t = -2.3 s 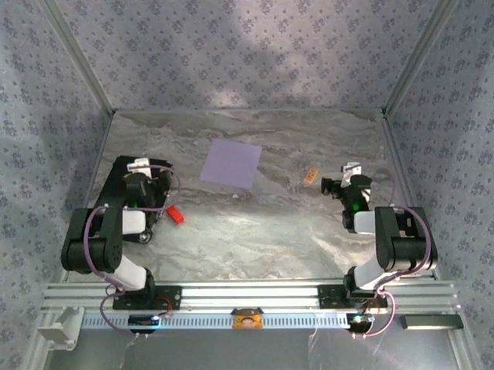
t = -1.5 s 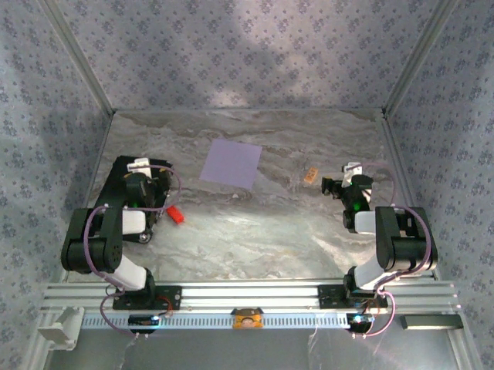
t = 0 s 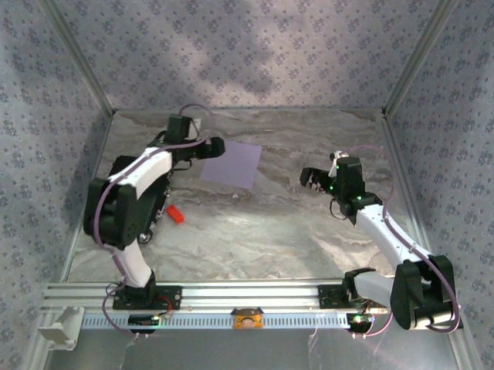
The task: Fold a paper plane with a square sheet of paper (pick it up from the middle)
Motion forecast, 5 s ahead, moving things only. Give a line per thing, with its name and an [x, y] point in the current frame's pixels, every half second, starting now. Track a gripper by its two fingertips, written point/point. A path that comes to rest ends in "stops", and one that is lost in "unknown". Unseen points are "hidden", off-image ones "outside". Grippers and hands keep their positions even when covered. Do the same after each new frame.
purple square paper sheet: [232, 163] [232, 164] [234, 168] [238, 176] [242, 185] [245, 193] [245, 194] [250, 210] [246, 214] stops
robot's left gripper: [198, 151]/[221, 148] [223, 167]/[245, 165] [226, 172]/[248, 169] [238, 197]/[262, 193] [234, 186]/[260, 186] [235, 188]/[258, 184] [238, 192]/[261, 188] [242, 209]/[265, 209] [233, 211]/[257, 212] stops
robot's right gripper: [306, 173]/[330, 178] [300, 176]/[322, 183] [293, 181]/[313, 189] [299, 185]/[319, 197] [298, 188]/[317, 200] [297, 188]/[314, 200] [296, 189]/[314, 201] [297, 191]/[315, 204] [295, 195]/[314, 207] [290, 195]/[309, 208] [288, 202]/[307, 215]

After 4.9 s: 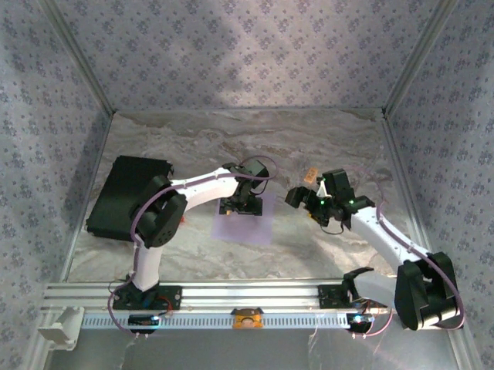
purple square paper sheet: [244, 217] [244, 217] [244, 217] [244, 217] [245, 216] [249, 214] [258, 206] [271, 203] [280, 206] [280, 210] [278, 213]
robot's left gripper: [230, 213]/[254, 214] [230, 214]/[254, 215] [229, 215]/[254, 216] [230, 215]/[254, 216] [231, 216]/[253, 217] [238, 214]/[250, 215] [251, 206]/[260, 205] [265, 203]/[272, 199] [272, 210]/[279, 205] [269, 212]/[277, 207] [264, 215]/[276, 211]
robot's right gripper: [288, 201]/[307, 214] [287, 204]/[307, 217] [287, 204]/[307, 217] [287, 204]/[307, 218] [287, 205]/[307, 218] [294, 200]/[314, 215] [305, 195]/[324, 212] [306, 191]/[322, 207] [300, 191]/[315, 205] [293, 194]/[308, 206] [292, 194]/[308, 206]

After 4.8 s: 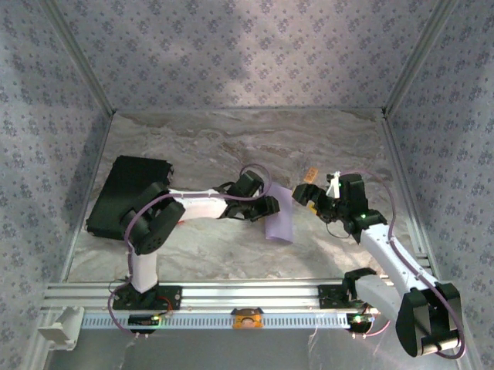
purple square paper sheet: [279, 213] [276, 212] [272, 211] [269, 211] stops
robot's left gripper: [267, 215]/[277, 210] [262, 214]/[275, 210] [256, 209]/[268, 206] [253, 211]/[265, 210] [250, 211]/[261, 210] stops
robot's right gripper: [293, 193]/[309, 206] [291, 196]/[307, 208] [288, 198]/[304, 210] [286, 200]/[302, 211] [285, 200]/[302, 212] [285, 200]/[302, 212] [288, 203]/[306, 215] [300, 204]/[317, 218] [309, 203]/[323, 219] [307, 203]/[321, 219] [303, 206]/[317, 221]

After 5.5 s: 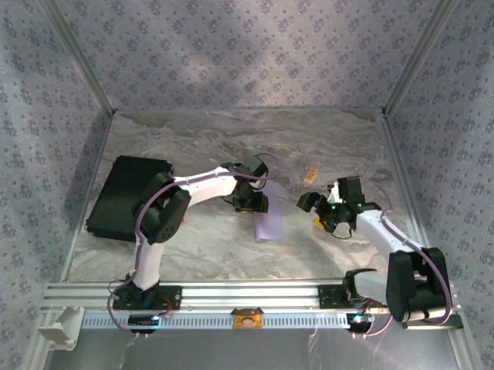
robot's left gripper: [249, 211]/[262, 212] [249, 212]/[262, 212] [249, 212]/[263, 212] [249, 212]/[263, 212] [249, 212]/[263, 212] [249, 212]/[263, 212] [249, 212]/[263, 212] [249, 212]/[263, 212] [249, 212]/[263, 212] [249, 207]/[265, 206] [265, 197]/[265, 197]
robot's right gripper: [298, 206]/[313, 220] [292, 206]/[307, 219] [292, 206]/[307, 219] [290, 207]/[306, 219] [289, 208]/[301, 217] [286, 208]/[293, 214] [284, 209]/[287, 211] [274, 206]/[275, 206] [271, 211]/[272, 211] stops

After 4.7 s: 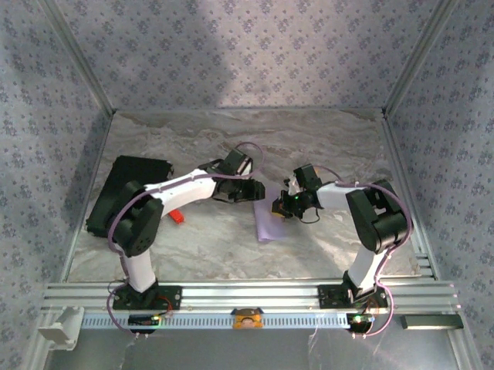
robot's left gripper: [252, 198]/[262, 197] [268, 198]/[268, 198] [263, 206]/[263, 206] [258, 210]/[258, 210] [260, 203]/[260, 203] [258, 204]/[258, 204] [257, 199]/[257, 199] [254, 194]/[254, 194] [255, 189]/[255, 189] [253, 186]/[253, 186] [248, 182]/[248, 182]

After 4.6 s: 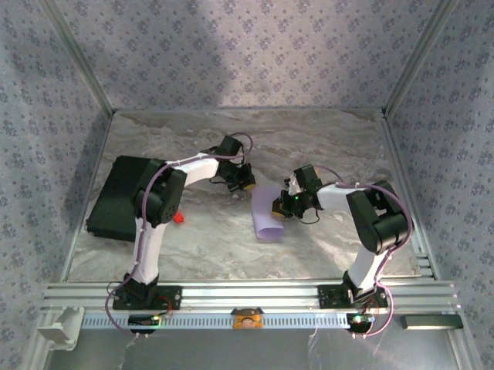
robot's left gripper: [253, 185]/[253, 185] [248, 182]/[248, 182] [262, 208]/[262, 208] [257, 216]/[257, 216] [255, 214]/[255, 214] [261, 215]/[261, 215] [257, 221]/[257, 221] [261, 220]/[261, 220] [258, 227]/[258, 227] [261, 225]/[261, 225] [260, 233]/[260, 233]

